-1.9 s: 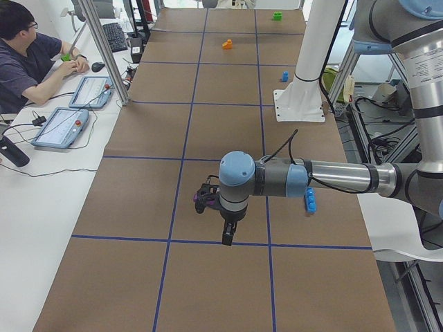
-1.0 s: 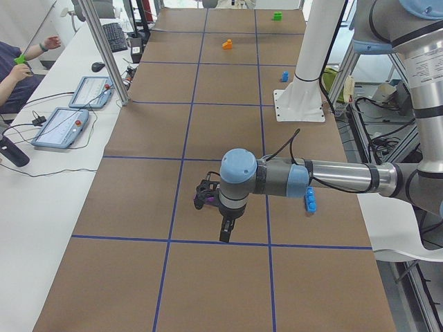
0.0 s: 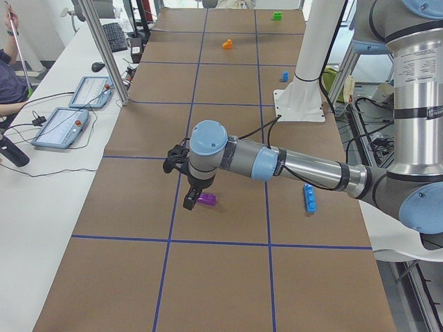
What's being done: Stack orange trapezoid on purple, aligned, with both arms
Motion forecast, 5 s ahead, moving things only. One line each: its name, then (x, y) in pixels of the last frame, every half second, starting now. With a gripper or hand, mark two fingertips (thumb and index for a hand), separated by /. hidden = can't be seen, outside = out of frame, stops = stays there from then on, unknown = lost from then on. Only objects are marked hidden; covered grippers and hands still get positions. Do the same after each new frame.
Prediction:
purple trapezoid block: (205, 199) (205, 199) (205, 199) (205, 199) (205, 197) (203, 186) (202, 174) (208, 150) (214, 126) (220, 102) (220, 101)
human hand on the right: (9, 11)/(10, 6) (1, 20)/(2, 16) (1, 21)/(3, 18) (1, 23)/(3, 19) (1, 24)/(4, 20) (2, 24)/(6, 21) (3, 25)/(8, 22) (4, 24)/(8, 21) stops
robot's left gripper: (189, 204)/(202, 182) (185, 194)/(199, 175) (191, 202)/(201, 183) (200, 202)/(208, 185) (203, 205)/(210, 191) (206, 201)/(208, 195) (203, 178)/(206, 172) (208, 135)/(209, 130) (216, 110)/(217, 106) (222, 103)/(222, 99) (223, 102)/(224, 98)
robot's right gripper: (220, 1)/outside (218, 6)/outside (219, 18)/(215, 13) stops

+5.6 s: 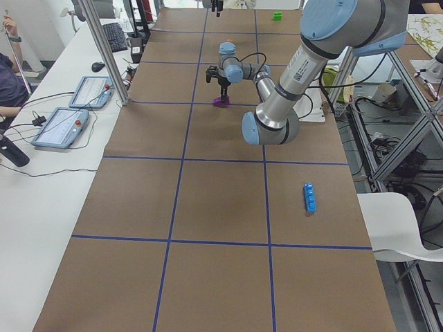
human hand on the left: outside outside outside outside outside (12, 75)/(17, 82) (22, 74)/(27, 81) (21, 75)/(24, 82) (18, 76)/(21, 83) (12, 73)/(15, 79) (6, 70)/(10, 75)
human hand on the right: (5, 21)/(8, 17) (25, 32)/(27, 26) (45, 42)/(47, 36) (41, 48)/(46, 44) (33, 54)/(39, 53) (24, 59)/(32, 61) (27, 74)/(35, 80) (28, 76)/(37, 82) (29, 77)/(38, 83) (20, 73)/(29, 79) (13, 70)/(20, 75)
robot's left gripper: (223, 103)/(224, 99) (223, 103)/(224, 99) (224, 104)/(225, 99) (224, 103)/(225, 93) (221, 97)/(225, 86) (203, 118)/(213, 106) (184, 142)/(198, 129) (184, 146)/(198, 133) stops
robot's right gripper: (218, 19)/(213, 14) (217, 19)/(213, 14) (217, 19)/(213, 14) (217, 19)/(213, 14) (218, 22)/(215, 17) (223, 24)/(220, 19) (225, 33)/(224, 27) (225, 43)/(225, 37) (226, 47)/(225, 41) (226, 48)/(226, 44) (227, 49)/(226, 46)

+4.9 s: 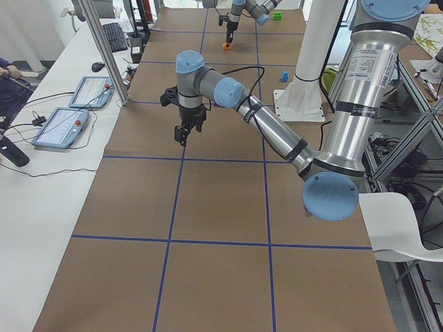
orange trapezoid block: (227, 45) (226, 43) (222, 46) (219, 55) (222, 71) (224, 87) (226, 92) stops
robot's left gripper: (184, 146)/(198, 133) (185, 151)/(199, 137) (177, 186)/(191, 169) (170, 225)/(186, 202) (174, 230)/(189, 207) stops
robot's right gripper: (227, 49)/(226, 45) (226, 48)/(226, 45) (220, 47)/(220, 45) (220, 56)/(220, 54) (223, 76)/(223, 73) (224, 91)/(225, 88) (226, 96)/(226, 92) stops

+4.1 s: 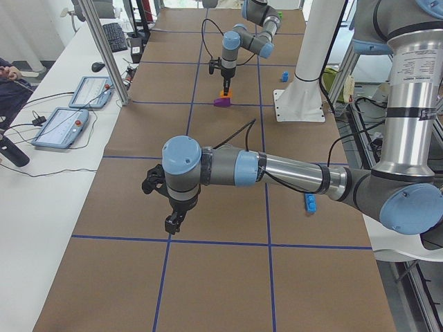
human hand on the left: (5, 68)/(8, 75) (5, 68)/(8, 74) (4, 67)/(8, 73) (4, 66)/(8, 73) outside outside outside outside outside outside (23, 100)/(26, 104)
human hand on the right: (13, 71)/(19, 75) (13, 71)/(19, 76) (13, 71)/(19, 76) (12, 67)/(18, 70) (8, 50)/(12, 48) (3, 35)/(6, 28) (2, 35)/(4, 28) (2, 34)/(4, 28) (10, 31)/(13, 24) (18, 27)/(22, 20) (16, 23)/(20, 17)

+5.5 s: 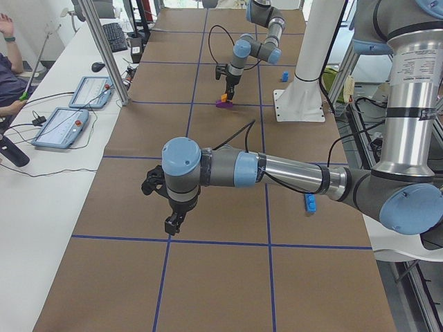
robot's left gripper: (177, 230)/(192, 207) (178, 231)/(193, 208) (185, 237)/(199, 213) (193, 244)/(204, 219) (203, 256)/(213, 231) stops
robot's right gripper: (227, 104)/(227, 97) (228, 102)/(227, 92) (218, 75)/(217, 67) (201, 43)/(200, 36) (203, 19)/(200, 12) (218, 8)/(216, 2) (227, 9)/(225, 2) stops

